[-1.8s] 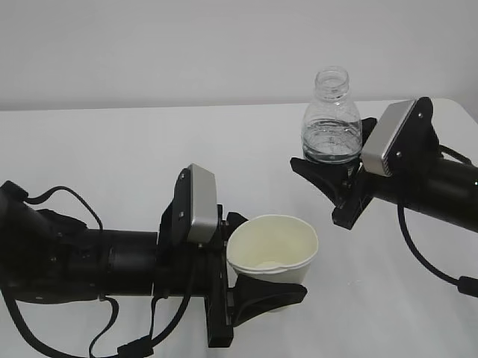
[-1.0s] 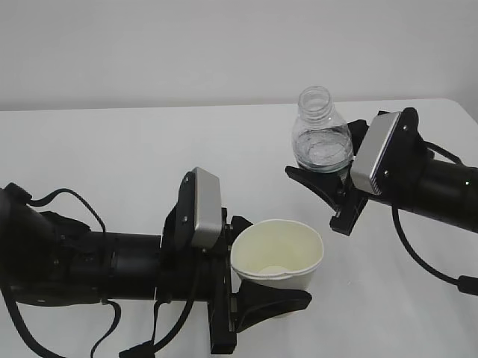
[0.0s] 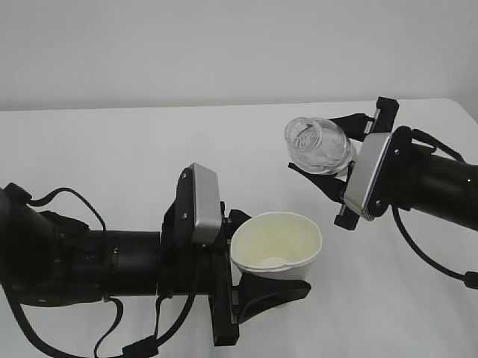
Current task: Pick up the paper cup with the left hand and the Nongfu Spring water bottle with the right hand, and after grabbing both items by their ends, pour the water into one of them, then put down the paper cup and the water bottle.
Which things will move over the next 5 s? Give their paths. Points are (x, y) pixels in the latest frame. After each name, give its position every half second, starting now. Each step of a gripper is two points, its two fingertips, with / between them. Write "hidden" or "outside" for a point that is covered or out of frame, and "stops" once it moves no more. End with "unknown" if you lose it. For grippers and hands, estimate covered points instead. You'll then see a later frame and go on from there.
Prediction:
white paper cup: (276, 257) (274, 250) (272, 242) (271, 239) (267, 227) stops
clear plastic water bottle: (323, 147) (324, 147) (324, 146) (324, 136) (323, 134) stops
robot's left gripper: (288, 241)/(300, 279) (286, 234)/(299, 270) (282, 226)/(297, 260) (281, 223)/(296, 257) (274, 212)/(292, 242) stops
robot's right gripper: (295, 162)/(307, 126) (300, 156)/(311, 120) (303, 151)/(313, 116) (304, 141)/(314, 105) (304, 135)/(313, 100) (304, 135)/(312, 100) (309, 131)/(316, 96) stops

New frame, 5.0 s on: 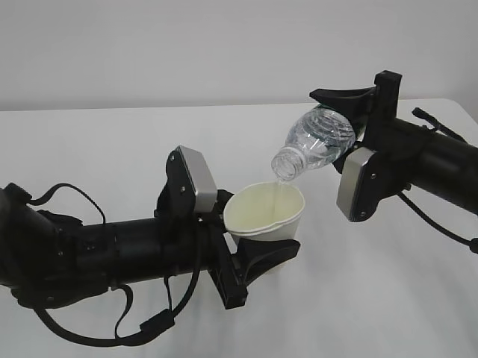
white paper cup: (264, 226) (264, 226) (264, 226) (264, 226) (264, 226) (264, 226) (264, 226) (264, 226) (265, 231) (265, 235) (265, 236)
robot's left gripper: (271, 212)/(289, 240) (271, 212)/(289, 240) (271, 212)/(289, 240) (271, 212)/(289, 240) (271, 212)/(289, 240) (271, 212)/(289, 240) (271, 212)/(289, 240) (271, 212)/(289, 240) (272, 215)/(289, 244) (271, 221)/(288, 250) (271, 221)/(288, 250)

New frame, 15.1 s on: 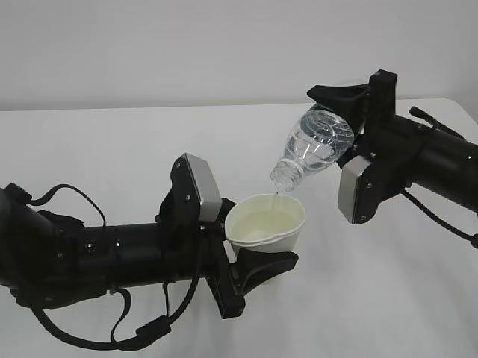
clear plastic water bottle: (325, 133) (325, 133) (325, 133) (325, 130) (325, 128) (326, 126) (327, 120) (331, 112) (334, 105) (336, 99) (339, 96)
robot's right gripper: (312, 124)/(314, 93) (313, 124)/(314, 93) (313, 123)/(314, 93) (312, 124)/(315, 92) (310, 125)/(317, 91) (308, 126)/(319, 91) (307, 126)/(320, 90) (305, 125)/(322, 91) (303, 124)/(324, 92) stops

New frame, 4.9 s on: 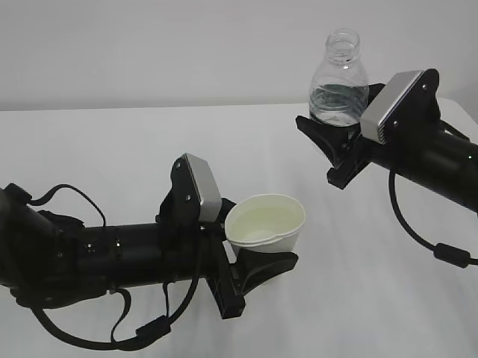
clear plastic water bottle: (338, 96) (342, 94) (365, 75) (400, 67) (403, 86) (393, 124) (385, 127) (378, 131) (374, 134) (373, 138) (371, 142)
robot's right gripper: (302, 121)/(325, 95) (304, 117)/(328, 94) (330, 94)/(359, 78) (370, 83)/(403, 72) (370, 108)/(402, 98) (364, 141)/(394, 133) (361, 140)/(390, 135) (353, 144)/(381, 138) (346, 154)/(373, 148) (341, 154)/(377, 146) (346, 153)/(385, 142)

